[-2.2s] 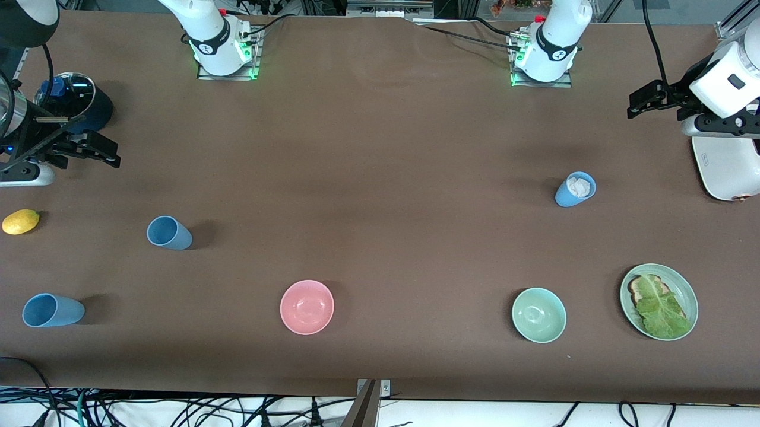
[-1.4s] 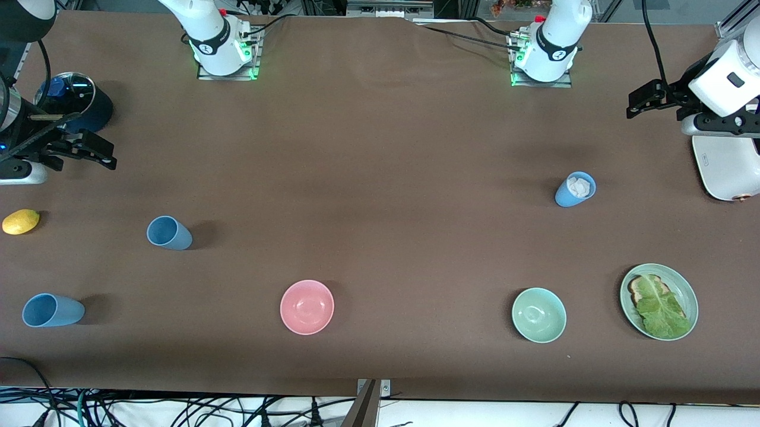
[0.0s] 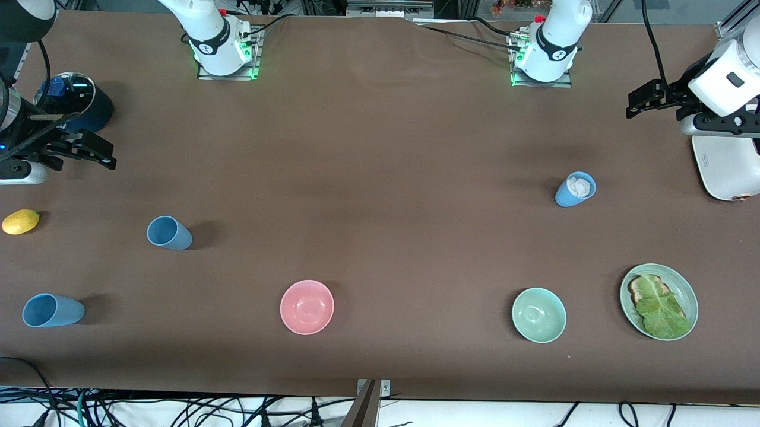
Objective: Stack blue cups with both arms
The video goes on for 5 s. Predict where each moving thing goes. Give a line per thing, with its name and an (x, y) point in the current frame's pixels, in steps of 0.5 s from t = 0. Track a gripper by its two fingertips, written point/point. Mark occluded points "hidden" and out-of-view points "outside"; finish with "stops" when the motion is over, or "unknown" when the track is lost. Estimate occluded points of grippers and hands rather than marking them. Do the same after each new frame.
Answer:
robot's left gripper: (629, 113)/(675, 115) (629, 113)/(675, 115) (629, 113)/(675, 115) (629, 113)/(675, 115) (629, 113)/(675, 115) (629, 113)/(675, 115) (629, 113)/(675, 115) (619, 115)/(664, 118) (608, 142)/(651, 145) (596, 160)/(637, 163) (590, 188)/(628, 190)

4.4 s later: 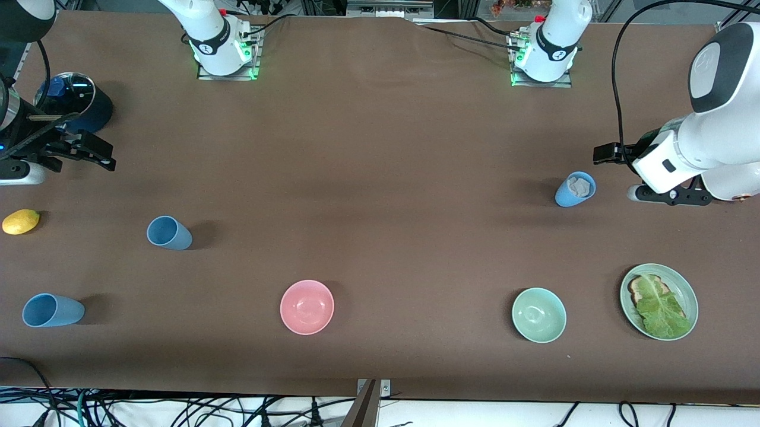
robot's left gripper: (597, 158)/(638, 162) (593, 181)/(631, 184) (592, 202)/(628, 205) (601, 193)/(636, 197) (591, 187)/(625, 192) (586, 188)/(619, 192) (582, 189)/(614, 193) (579, 187)/(612, 192) (580, 188)/(613, 194) (578, 188)/(610, 193) (577, 189)/(606, 194)
robot's right gripper: (62, 167)/(111, 166) (62, 167)/(111, 166) (63, 167)/(112, 166) (64, 167)/(113, 166) (64, 167)/(113, 166) (69, 168)/(118, 167) (77, 169)/(125, 166) (79, 167)/(127, 161) (82, 168)/(130, 162) (114, 191)/(156, 184) (114, 192)/(156, 185)

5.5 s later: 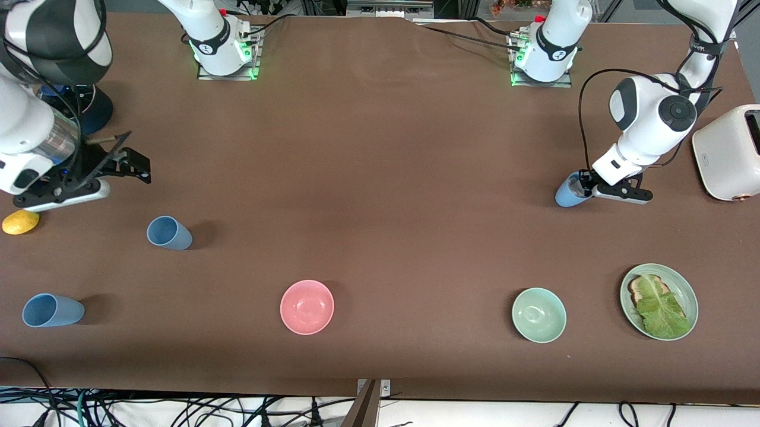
blue cup with crumpled white paper: (575, 190) (578, 190) (584, 187) (571, 181) (505, 175) (440, 170) (412, 185) (385, 199) (385, 202) stops
robot's left gripper: (586, 193)/(592, 194) (589, 194)/(591, 194) (605, 189)/(608, 189) (595, 185)/(597, 186) (522, 178)/(524, 178) (451, 164)/(453, 163) (401, 166)/(403, 165) (398, 193)/(400, 193) (396, 203)/(398, 203) (390, 208)/(406, 202) (385, 212)/(415, 202)
robot's right gripper: (103, 189)/(147, 180) (89, 160)/(135, 151) (84, 158)/(130, 148) (77, 157)/(124, 149) (73, 153)/(121, 145) (76, 153)/(123, 145) (83, 159)/(129, 151) (102, 180)/(144, 172) (123, 204)/(162, 196) (142, 219)/(178, 211) (155, 226)/(189, 219)

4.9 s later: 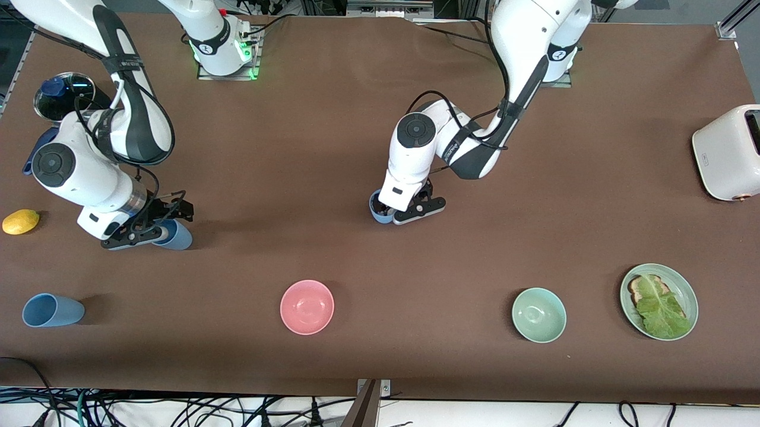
empty blue cup: (169, 232) (169, 232) (169, 232) (169, 233) (170, 233) (187, 224) (246, 206) (305, 189) (359, 174) (373, 180) (381, 186)
robot's left gripper: (386, 212)/(415, 202) (387, 209)/(419, 202) (412, 180)/(450, 175) (489, 181)/(532, 179) (588, 183)/(632, 173) (645, 174)/(683, 158) (660, 159)/(705, 156) (643, 119)/(688, 119) (640, 118)/(685, 119) (627, 116)/(675, 118) (626, 116)/(674, 118)
robot's right gripper: (154, 225)/(188, 218) (156, 229)/(190, 222) (161, 230)/(191, 223) (172, 228)/(184, 226) (178, 229)/(180, 228) (191, 215)/(193, 214) (259, 191)/(261, 191) (328, 166)/(330, 166) (372, 168)/(374, 168) (387, 175)/(389, 175) (391, 179)/(393, 179)

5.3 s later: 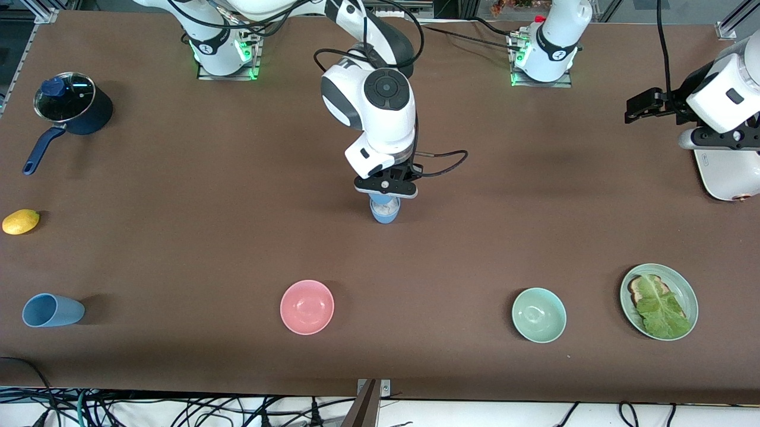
robot's right gripper: (393, 184)/(394, 184) (395, 190)/(397, 190) (393, 193)/(395, 193) (392, 196)/(394, 197) (390, 197)/(397, 198) (361, 201)/(395, 207) (267, 198)/(308, 200) (165, 167)/(210, 166) (121, 152)/(167, 151) (118, 155)/(164, 154) (111, 156)/(157, 155)

